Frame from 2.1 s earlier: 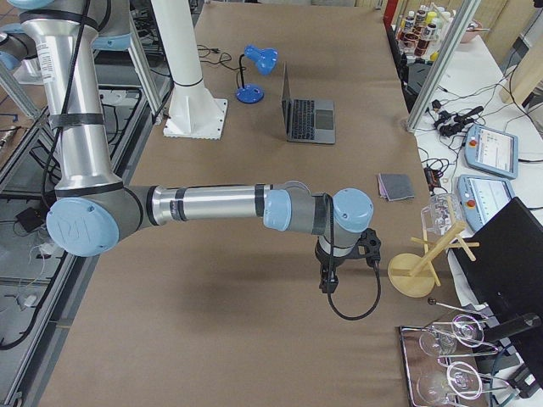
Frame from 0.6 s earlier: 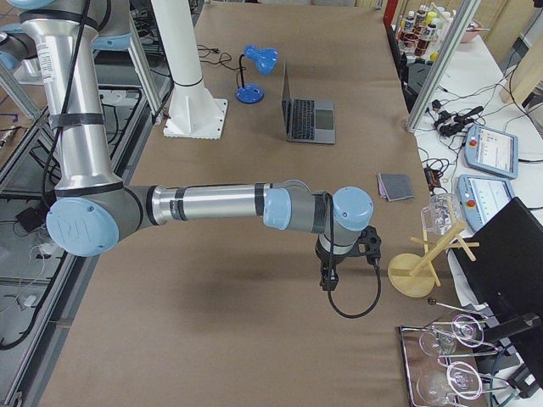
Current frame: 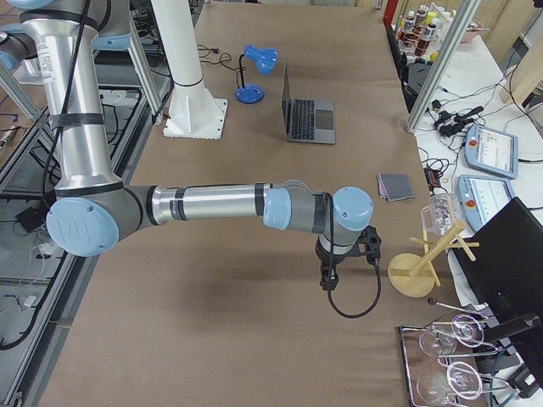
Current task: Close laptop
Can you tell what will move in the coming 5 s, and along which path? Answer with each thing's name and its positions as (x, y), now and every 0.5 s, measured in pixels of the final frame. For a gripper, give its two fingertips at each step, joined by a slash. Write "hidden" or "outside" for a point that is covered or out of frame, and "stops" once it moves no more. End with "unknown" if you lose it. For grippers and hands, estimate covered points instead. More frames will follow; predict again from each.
robot's left gripper: outside outside outside outside (325, 12)/(323, 19) (321, 36)/(320, 41) (303, 61)/(303, 62) (292, 65)/(292, 65) (285, 71)/(285, 71) (282, 73)/(282, 73) (281, 72)/(281, 72)
robot's right gripper: (321, 252)/(324, 282) (321, 251)/(324, 282) (322, 251)/(325, 282) (330, 234)/(333, 264) (336, 177)/(341, 201) (326, 143)/(329, 163) (305, 133)/(305, 142) (277, 132)/(277, 132) (263, 125)/(263, 125) stops

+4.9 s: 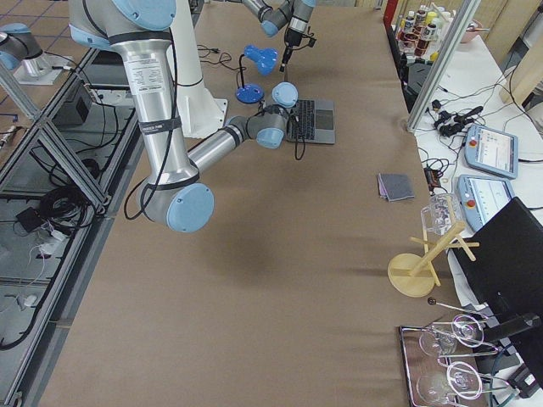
robot's left gripper: (281, 72)/(281, 72) (278, 71)/(278, 71) (274, 72)/(274, 72) (273, 73)/(273, 73) (274, 74)/(274, 74) (277, 74)/(277, 74) (292, 70)/(292, 70) (303, 75)/(303, 75) (308, 80)/(308, 80) (313, 84)/(313, 84) (320, 90)/(320, 90)
robot's right gripper: (260, 123)/(260, 123) (260, 122)/(260, 122) (262, 118)/(262, 118) (268, 113)/(268, 113) (274, 110)/(274, 110) (279, 110)/(279, 110) (285, 110)/(285, 110) (297, 112)/(297, 112) (307, 115)/(307, 115) (314, 118)/(314, 118) (319, 123)/(319, 123)

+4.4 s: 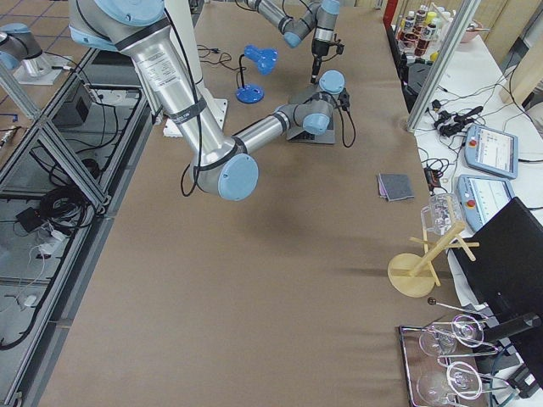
robot's left gripper: (311, 83)/(311, 83) (318, 88)/(318, 88) (321, 91)/(321, 91) (322, 93)/(322, 93) (323, 98)/(323, 98) (324, 97)/(324, 97) (334, 76)/(334, 77) (346, 29)/(349, 32) (334, 2)/(334, 8) outside/(310, 4) outside/(302, 0)
robot's right gripper: (312, 118)/(312, 118) (317, 121)/(317, 121) (326, 127)/(326, 127) (329, 132)/(329, 132) (329, 134)/(329, 134) (334, 130)/(334, 130) (347, 126)/(347, 127) (366, 141)/(367, 157) (366, 214)/(373, 238) (332, 264)/(337, 293) (304, 263)/(307, 293)

